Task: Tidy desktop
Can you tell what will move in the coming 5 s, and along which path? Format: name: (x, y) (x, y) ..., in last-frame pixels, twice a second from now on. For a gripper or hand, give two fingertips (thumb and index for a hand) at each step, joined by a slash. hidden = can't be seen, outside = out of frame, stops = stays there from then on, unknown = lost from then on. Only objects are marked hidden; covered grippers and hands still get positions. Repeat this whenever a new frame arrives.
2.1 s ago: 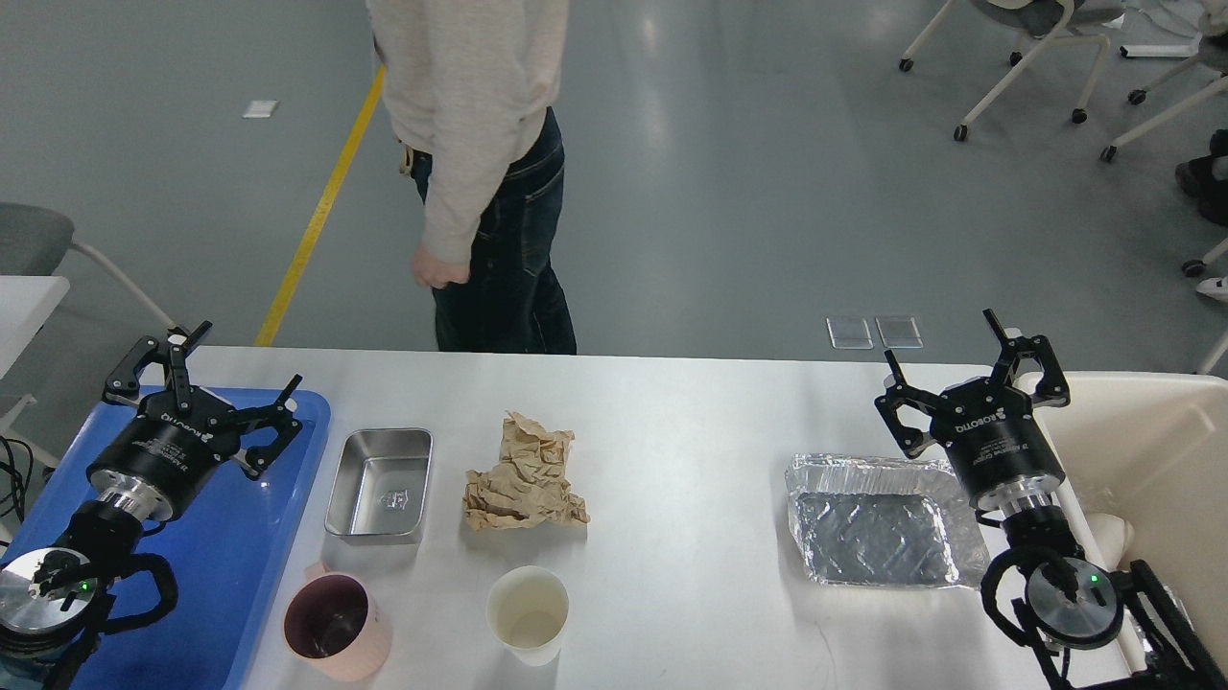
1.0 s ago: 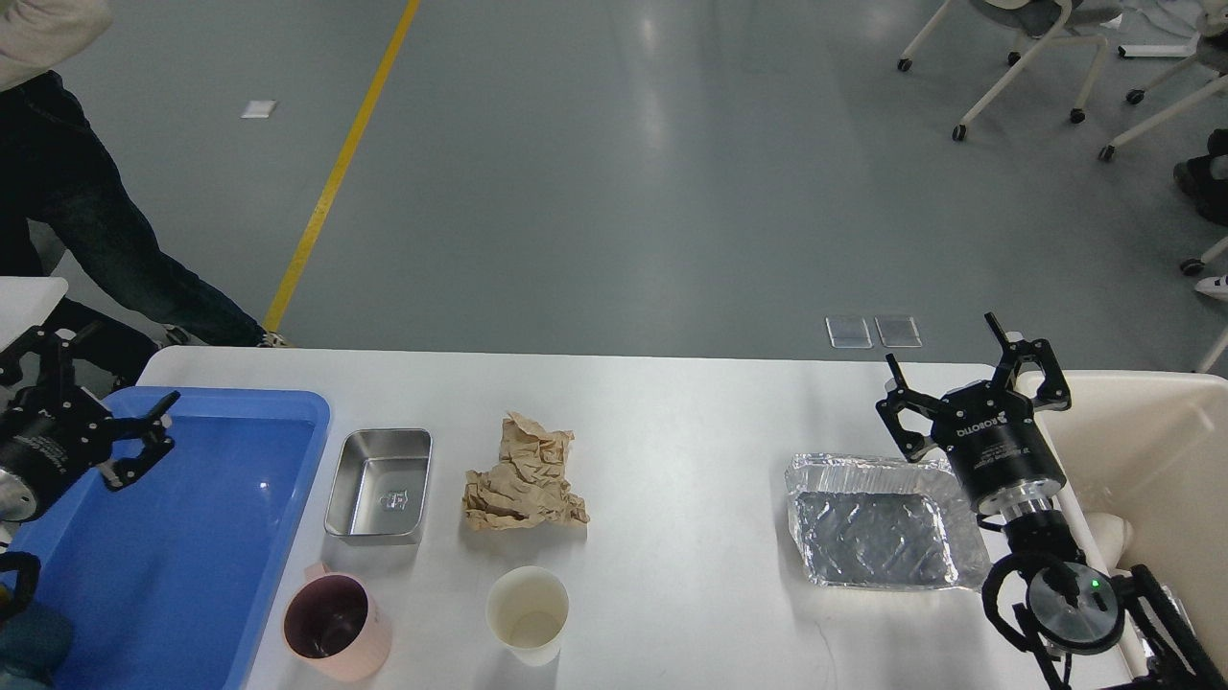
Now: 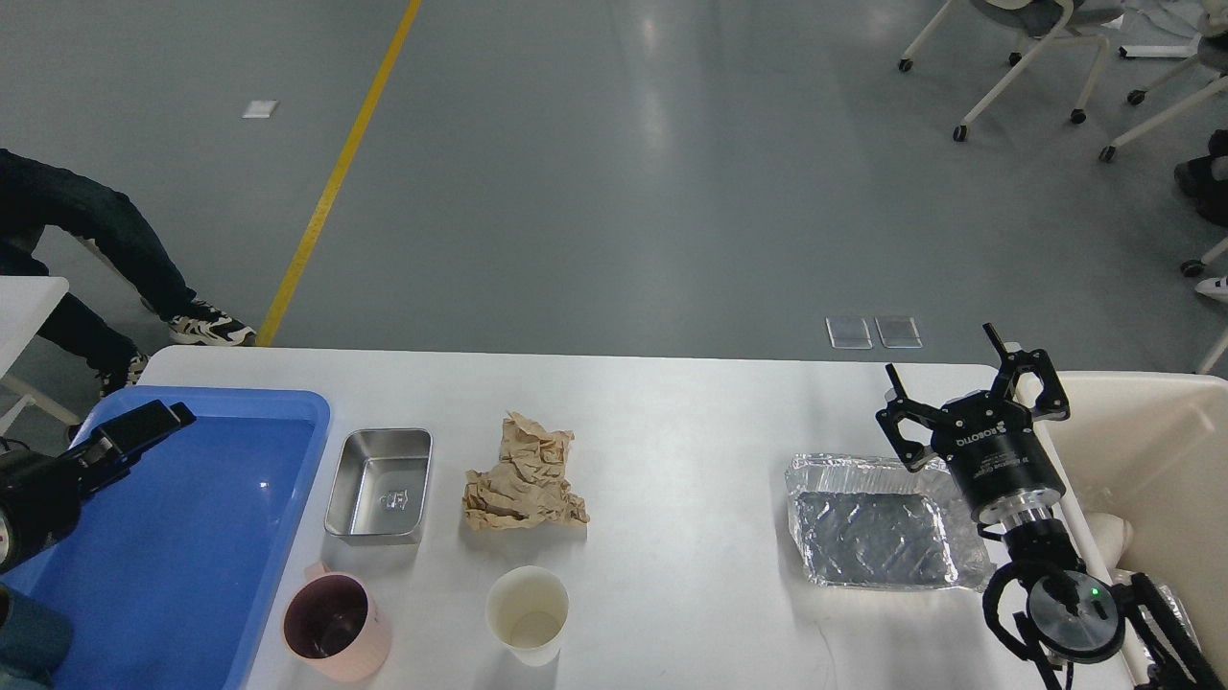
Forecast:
pink mug: (338, 625) (338, 625) (338, 625) (338, 625) (338, 625) (341, 625) (357, 628) (329, 614) (248, 582) (168, 549) (157, 585)
bystander's hand: outside outside outside outside outside outside outside outside outside (123, 178)/(111, 199) (95, 155)/(84, 174)
robot's left gripper: (200, 414)/(139, 463) (160, 413)/(89, 453) (152, 460)/(68, 486) (234, 514)/(157, 535) (294, 576)/(221, 590) (309, 605)/(291, 608) (335, 611)/(335, 611) (292, 505)/(292, 505) (217, 395)/(217, 395) (120, 525)/(120, 525) (107, 586)/(97, 589)

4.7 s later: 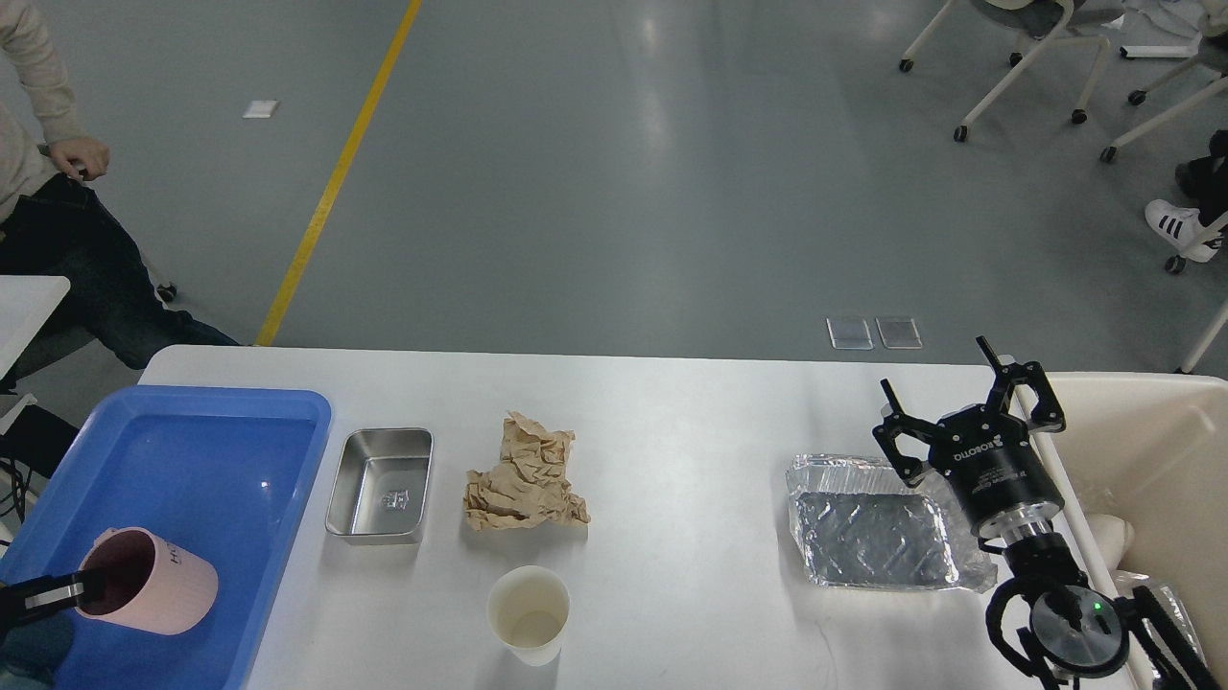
pink mug: (148, 581) (166, 588) (176, 592) stops
small steel container: (380, 483) (380, 483) (380, 483) (380, 483) (380, 483) (380, 483) (380, 483) (380, 483) (390, 479) (400, 475) (347, 353)
bystander's hand: (105, 155)/(96, 174) (85, 154)/(74, 173) (73, 153)/(61, 172) (69, 157)/(58, 176) (58, 161)/(47, 180) (35, 161)/(25, 180) outside outside outside outside outside
robot's left gripper: (102, 560)/(102, 560) (147, 575)/(70, 593) (158, 514)/(75, 523) (159, 388)/(77, 388) (126, 393)/(38, 390) (222, 388)/(147, 390) (346, 401)/(282, 411) (378, 446)/(319, 456) (366, 472)/(351, 474) (357, 479)/(357, 479) (326, 353)/(326, 353)

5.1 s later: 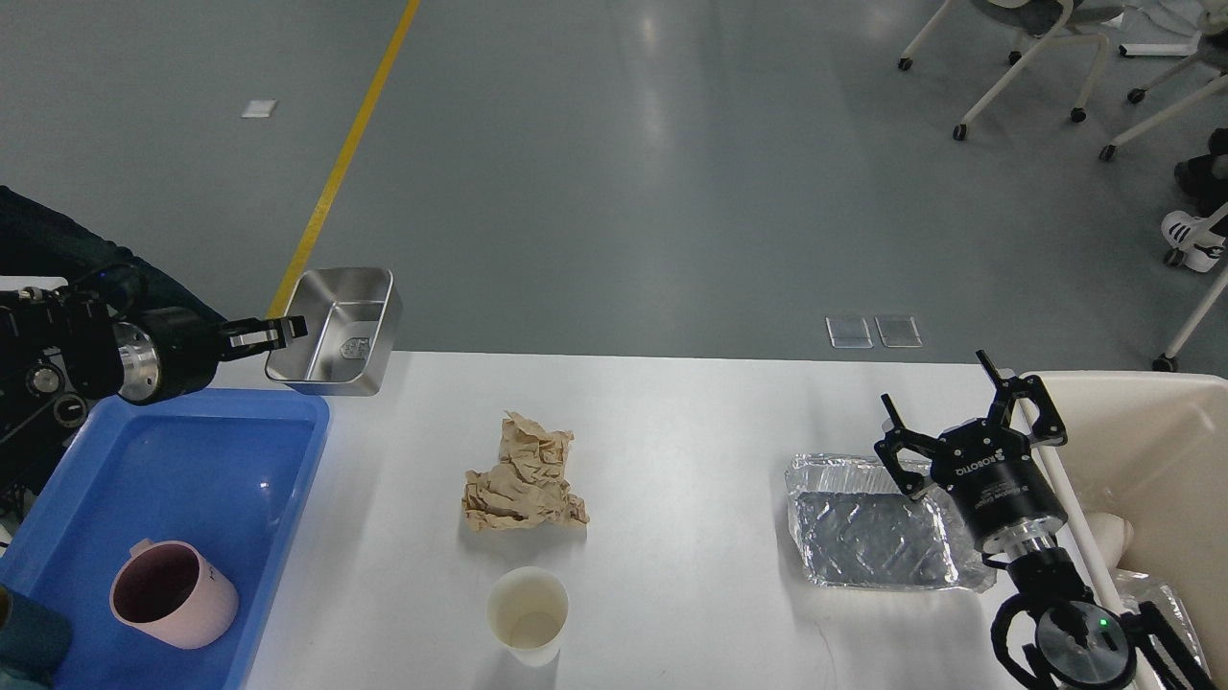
small steel container: (336, 330) (222, 313) (142, 386) (160, 419) (179, 448) stops
robot's left gripper: (309, 330)/(309, 330) (205, 306)/(205, 306) (88, 387)/(86, 387) (153, 418)/(104, 437) (160, 271)/(150, 340) (99, 183)/(185, 247) (131, 291)/(224, 332) (189, 313)/(274, 357) (202, 329)/(285, 371) stops
robot's right gripper: (973, 345)/(888, 385) (974, 346)/(889, 386) (973, 346)/(888, 386) (973, 349)/(888, 389) (972, 349)/(888, 390) (962, 352)/(879, 393) (944, 392)/(886, 456) (1067, 446)/(1057, 525) (1157, 421)/(1190, 492) (1119, 479)/(1207, 479) (1077, 521)/(1159, 518)

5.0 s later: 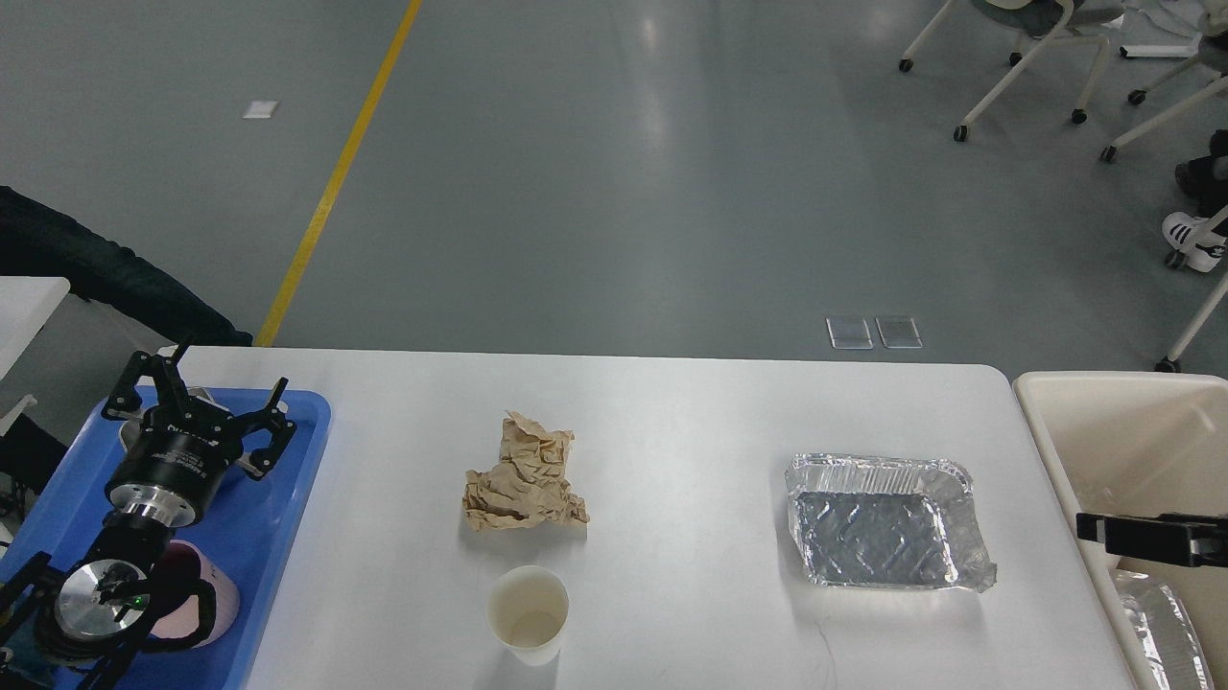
aluminium foil tray: (888, 521) (888, 521) (888, 521) (888, 521) (888, 521) (862, 517) (888, 487) (1001, 339) (848, 340) (750, 378) (746, 382)
robot's left gripper: (203, 336)/(284, 378) (218, 334)/(298, 377) (222, 336)/(301, 379) (223, 338)/(302, 380) (223, 337)/(301, 380) (222, 338)/(301, 381) (223, 340)/(301, 383) (221, 338)/(299, 381) (212, 347)/(290, 390) (214, 350)/(287, 397) (159, 276)/(215, 342)
robot's right gripper: (1074, 521)/(1156, 518) (992, 507)/(1061, 517) (942, 513)/(1009, 522) (944, 527)/(1012, 534) (947, 543)/(972, 544) (925, 542)/(925, 542) (950, 518)/(950, 518) (1069, 391)/(1069, 391) (934, 367)/(934, 367) (827, 400)/(827, 400) (817, 405)/(817, 405)

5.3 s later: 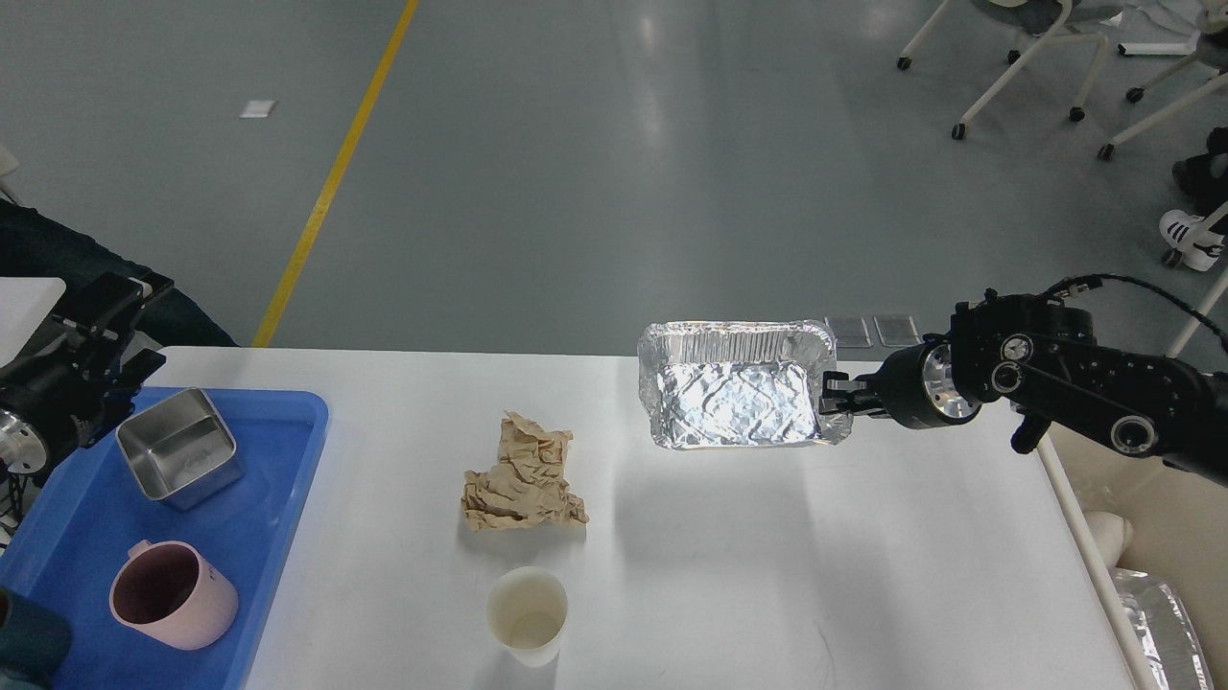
white paper cup: (530, 615) (530, 615) (530, 615) (530, 615) (530, 615) (530, 615) (530, 615) (524, 624) (531, 499) (541, 361) (623, 317)
robot's left gripper: (163, 280)/(156, 350) (100, 375)/(38, 424) (214, 344)/(168, 391) (448, 432)/(393, 449) (496, 525)/(440, 507) (546, 572)/(495, 540) (535, 591)/(505, 569) (508, 597)/(508, 597) (521, 535)/(521, 535) (523, 312)/(523, 312) (643, 272)/(642, 272)

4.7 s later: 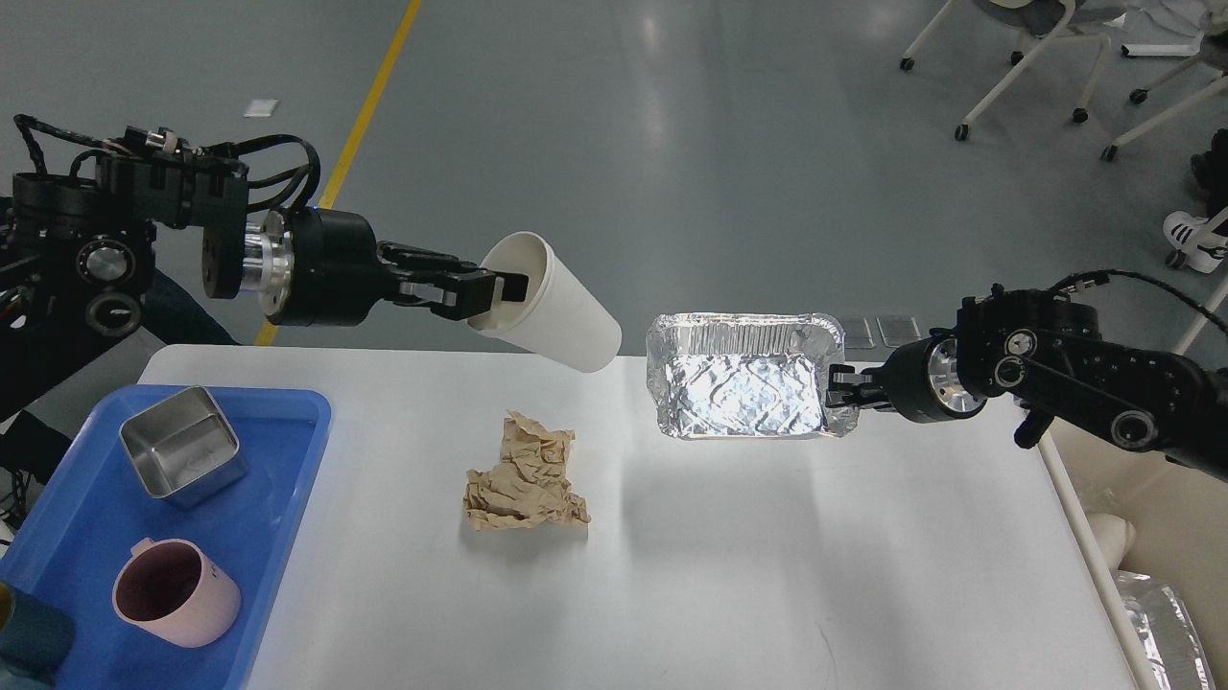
aluminium foil tray: (750, 376) (736, 377) (724, 378) (720, 381) stops
white paper cup: (545, 303) (692, 329) (728, 333) (739, 354) (752, 355) (752, 359) (733, 376) (740, 375) (746, 374) (741, 375) (735, 381)
robot's left gripper: (552, 268)/(550, 267) (712, 315)/(711, 314) (712, 307)/(710, 306) (729, 333)/(720, 326) (762, 349)/(704, 314) (765, 352)/(701, 313) (742, 362)/(680, 321) (751, 363)/(688, 324) (758, 363)/(695, 323) (760, 360)/(697, 320) (767, 355)/(703, 317)
robot's right gripper: (822, 397)/(822, 397) (809, 397)/(809, 397) (796, 398)/(796, 398) (792, 401)/(792, 401) stops

